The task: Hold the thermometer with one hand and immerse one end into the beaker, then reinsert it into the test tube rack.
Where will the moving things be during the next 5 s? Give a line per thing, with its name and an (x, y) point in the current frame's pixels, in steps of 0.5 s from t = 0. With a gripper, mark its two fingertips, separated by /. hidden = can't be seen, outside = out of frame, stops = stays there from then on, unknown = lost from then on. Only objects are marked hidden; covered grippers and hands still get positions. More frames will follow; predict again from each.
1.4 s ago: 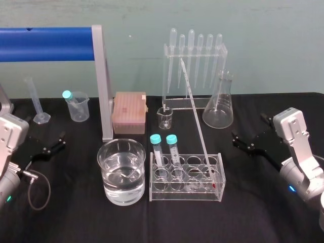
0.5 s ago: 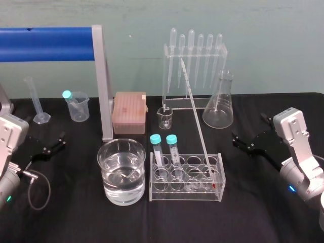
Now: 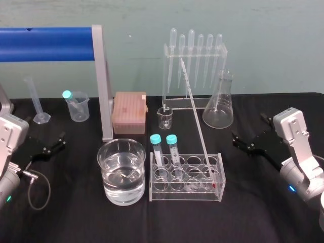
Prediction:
robot's right gripper: (233, 130)/(260, 115) (233, 130)/(260, 115) (237, 115)/(266, 104) (226, 74)/(260, 64) (186, 74)/(216, 63) (179, 73)/(208, 66) (173, 81)/(200, 73) (167, 88)/(193, 81) (166, 89)/(192, 81) (167, 89)/(191, 81) (173, 87)/(186, 83)

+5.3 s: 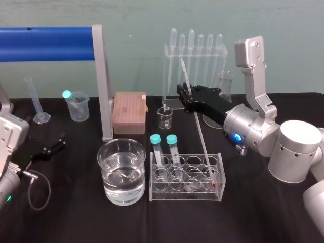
glass thermometer with red bulb: (198, 123) (199, 117) (201, 112) (204, 75) (188, 58) (158, 59) (129, 59) (122, 88) (116, 114) stops
robot's right gripper: (177, 86)/(183, 84) (180, 86)/(182, 85) (184, 78)/(186, 77) (193, 36)/(195, 35) outside outside (117, 12)/(118, 10) (105, 50)/(107, 49) (97, 78)/(98, 76) stops

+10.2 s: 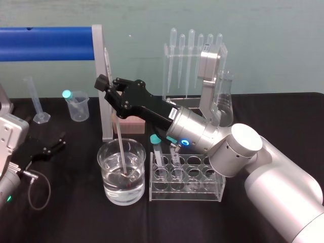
glass thermometer with red bulb: (116, 115) (116, 115) (126, 91) (141, 51) (211, 45) (228, 78) (222, 92) (215, 103) (212, 116) (212, 121) (212, 122)
robot's right gripper: (96, 79)/(98, 78) (96, 79)/(98, 78) (96, 70)/(97, 68) (122, 10)/(124, 8) outside (221, 37)/(223, 36) (214, 51)/(216, 51) (207, 63)/(208, 62) (201, 78)/(203, 77) (201, 84)/(202, 84) (201, 84)/(202, 83)

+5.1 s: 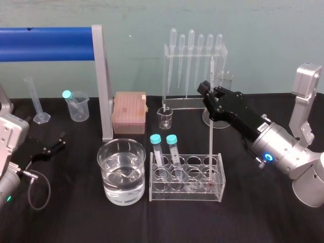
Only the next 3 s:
glass thermometer with red bulb: (212, 122) (200, 123) stops
robot's right gripper: (200, 84)/(202, 83) (194, 85)/(205, 79) (189, 87)/(210, 77) (201, 81)/(225, 72) (243, 99)/(271, 94) (241, 120)/(268, 115) (241, 119)/(269, 115)

